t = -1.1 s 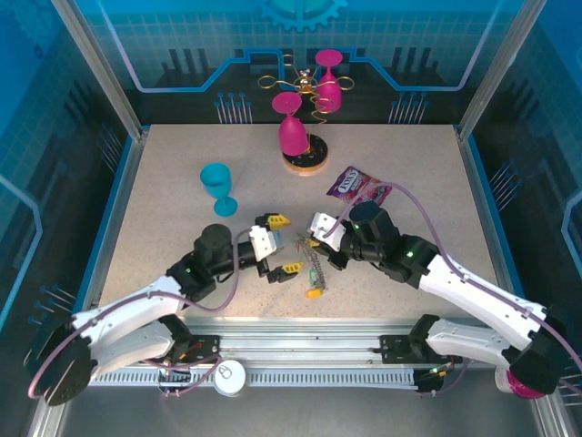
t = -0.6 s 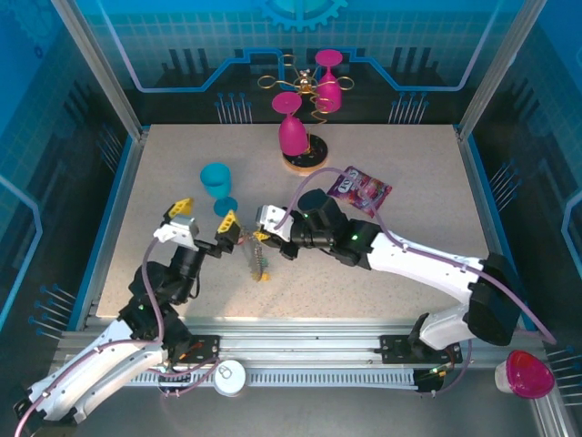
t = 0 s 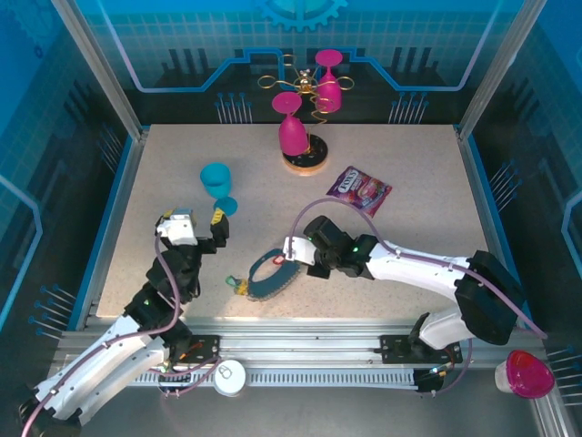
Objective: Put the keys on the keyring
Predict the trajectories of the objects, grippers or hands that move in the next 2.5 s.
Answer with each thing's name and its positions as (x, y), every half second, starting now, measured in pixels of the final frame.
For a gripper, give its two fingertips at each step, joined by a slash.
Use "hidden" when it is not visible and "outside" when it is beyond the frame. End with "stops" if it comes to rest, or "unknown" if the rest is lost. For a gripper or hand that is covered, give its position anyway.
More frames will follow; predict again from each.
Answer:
metal keyring plate with tagged keys: (271, 274) (296, 271) stops
robot's right gripper: (305, 257)/(306, 256) (344, 268)/(344, 255) (367, 213)/(392, 201) (373, 216)/(398, 210) (376, 205)/(402, 200) (373, 206)/(403, 200)

